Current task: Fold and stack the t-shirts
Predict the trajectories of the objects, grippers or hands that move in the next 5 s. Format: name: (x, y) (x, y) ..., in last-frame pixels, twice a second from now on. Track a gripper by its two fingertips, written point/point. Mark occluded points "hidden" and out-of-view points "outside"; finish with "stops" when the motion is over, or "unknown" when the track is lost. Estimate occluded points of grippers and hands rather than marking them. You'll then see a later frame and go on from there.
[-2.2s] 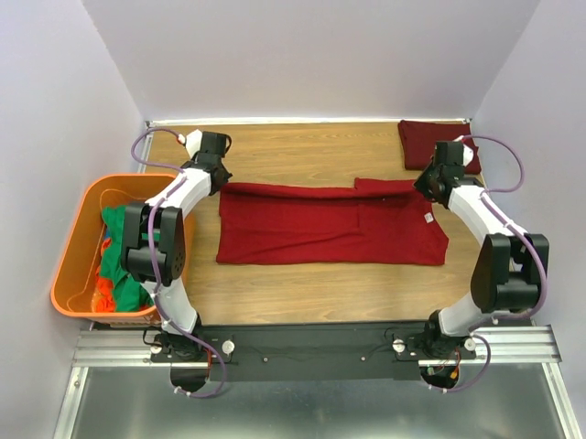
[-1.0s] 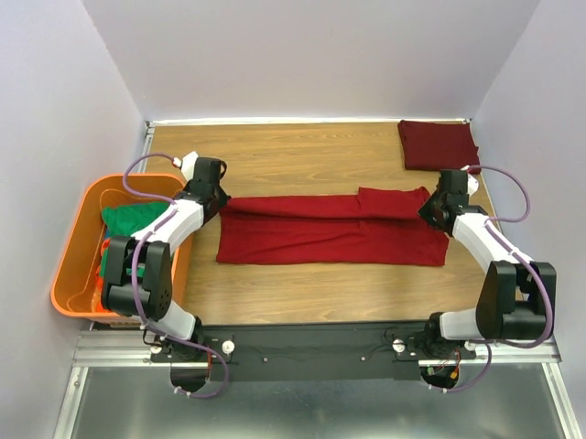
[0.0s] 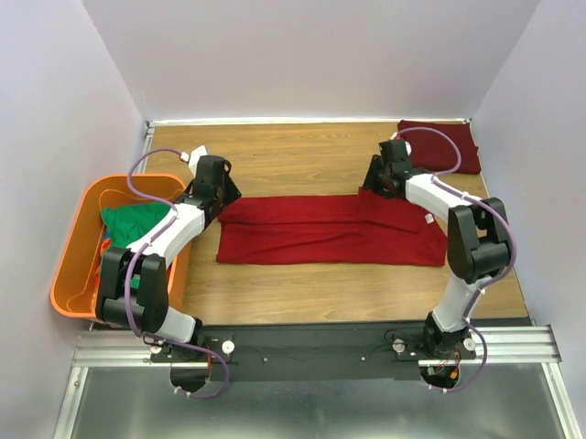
robot's left gripper: (225, 196)/(236, 190) (232, 197)/(242, 192) (232, 205)/(240, 200) (232, 204)/(239, 199) (240, 206)/(248, 202) (321, 199)/(333, 200) (365, 229)/(378, 235) (372, 237)/(382, 242) (376, 241)/(376, 241) (372, 240)/(372, 240) (368, 229)/(368, 229)
robot's right gripper: (364, 186)/(377, 190) (360, 192)/(363, 193) (374, 196)/(374, 196) (378, 227)/(378, 227) (370, 234)/(380, 239) (405, 186)/(418, 194) (403, 181)/(415, 188) (401, 182)/(412, 188) (398, 188)/(409, 194) (398, 201)/(407, 206) (405, 209)/(405, 209)

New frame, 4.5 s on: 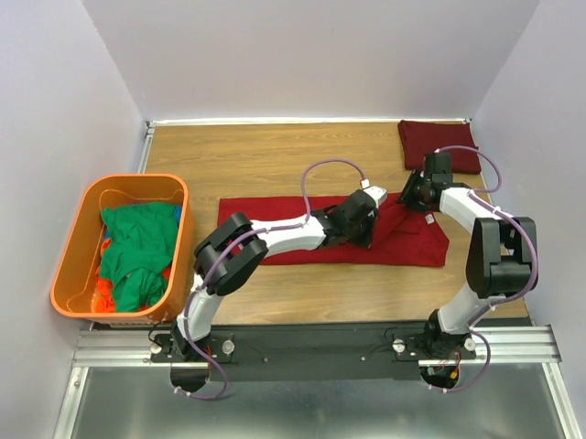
red t-shirt with white tag: (331, 230) (331, 230) (331, 230) (331, 230) (331, 230) (331, 230) (331, 230) (328, 226) (319, 233) (324, 234) (329, 232)
robot's left gripper: (372, 240)/(372, 240) (368, 229)/(368, 229) (359, 220)/(359, 220) (359, 229)/(359, 229) (355, 236)/(355, 236) (350, 232)/(351, 232) (323, 219)/(325, 220) (300, 227)/(300, 227) (309, 256)/(309, 256) (336, 254)/(339, 254) (298, 168)/(305, 167)
robot's right gripper: (398, 201)/(407, 206) (405, 209)/(405, 209) (408, 221)/(408, 221) (406, 240)/(406, 240) (403, 240)/(412, 247) (405, 248)/(411, 253) (401, 229)/(409, 235) (379, 235)/(386, 240) (363, 209)/(371, 213) (333, 173)/(347, 175) (328, 169)/(348, 171)

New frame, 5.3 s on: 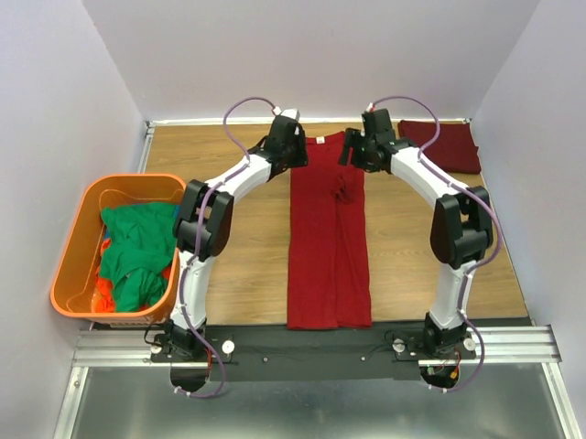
red t-shirt with white tag: (329, 232) (329, 232) (323, 224) (314, 213) stops
robot's left gripper: (296, 159)/(306, 159) (292, 160)/(302, 161) (288, 156)/(288, 156) (271, 143)/(275, 142) (261, 121)/(268, 120) (303, 179)/(303, 179) (305, 188)/(305, 188) stops
robot's right gripper: (340, 163)/(360, 167) (354, 192)/(373, 197) (353, 186)/(358, 188) (349, 173)/(357, 175) (347, 183)/(357, 186) (342, 184)/(352, 185) (341, 182)/(349, 183) (335, 183)/(341, 183) (341, 185)/(341, 185) (347, 185)/(347, 185) (345, 184)/(356, 186)

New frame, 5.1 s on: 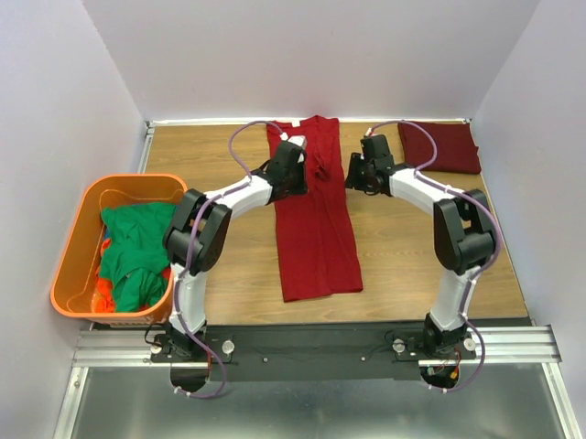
robot's left gripper: (305, 188)/(306, 188) (328, 227)/(328, 227) (331, 235)/(331, 235) stops
robot's right gripper: (345, 185)/(357, 186) (336, 208)/(343, 208) (344, 213)/(346, 213) (350, 212)/(350, 212) (353, 212)/(360, 212) (349, 233)/(354, 234) (344, 238)/(349, 238) (348, 238)/(348, 238) (346, 240)/(354, 240) (351, 247)/(351, 247) (359, 246)/(359, 246)

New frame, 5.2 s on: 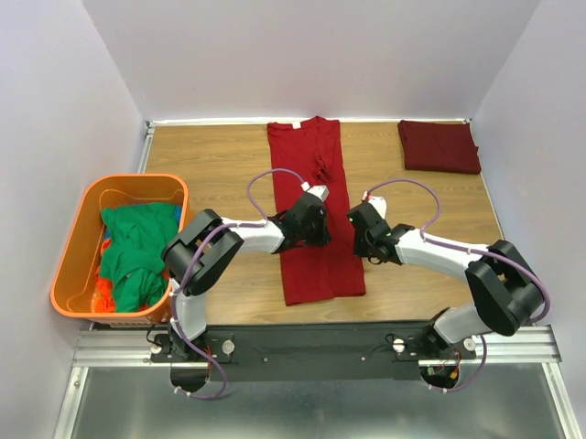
robot's left gripper: (330, 239)/(330, 239) (326, 244)/(326, 244) (310, 255)/(310, 255) (290, 280)/(290, 280) (284, 281)/(284, 281) (285, 291)/(285, 291) (275, 294)/(278, 294) (271, 298)/(283, 297) (275, 305)/(283, 304) (278, 307)/(278, 307) (278, 304)/(278, 304)
robot's right gripper: (360, 248)/(360, 248) (355, 246)/(366, 247) (347, 270)/(351, 270) (348, 288)/(352, 289) (351, 290)/(354, 291) (351, 290)/(355, 291) (351, 282)/(364, 285) (353, 284)/(367, 288) (356, 290)/(371, 295) (356, 292)/(367, 295) (355, 298)/(355, 298)

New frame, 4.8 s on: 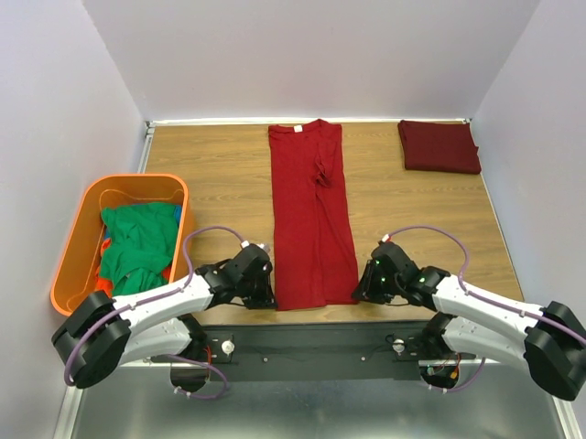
red t-shirt with white tag: (312, 216) (312, 210) (310, 192) (310, 183) (310, 177) (310, 176) (310, 176) (310, 176) (316, 174) stops
robot's left gripper: (278, 306)/(278, 306) (290, 278)/(290, 278) (291, 232)/(291, 232) (289, 196)/(289, 196) (286, 175)/(286, 175) (281, 175)/(281, 175) (272, 160)/(277, 158) (298, 174)/(298, 174) (288, 179)/(288, 179) (286, 171)/(286, 171) (311, 200)/(311, 200)
robot's right gripper: (353, 295)/(357, 297) (348, 281)/(348, 281) (338, 218)/(338, 218) (340, 196)/(340, 196) (345, 177)/(345, 177) (338, 169)/(338, 169) (339, 164)/(351, 170) (314, 174)/(320, 176) (335, 170)/(340, 173) (346, 167)/(352, 172) (335, 197)/(342, 201)

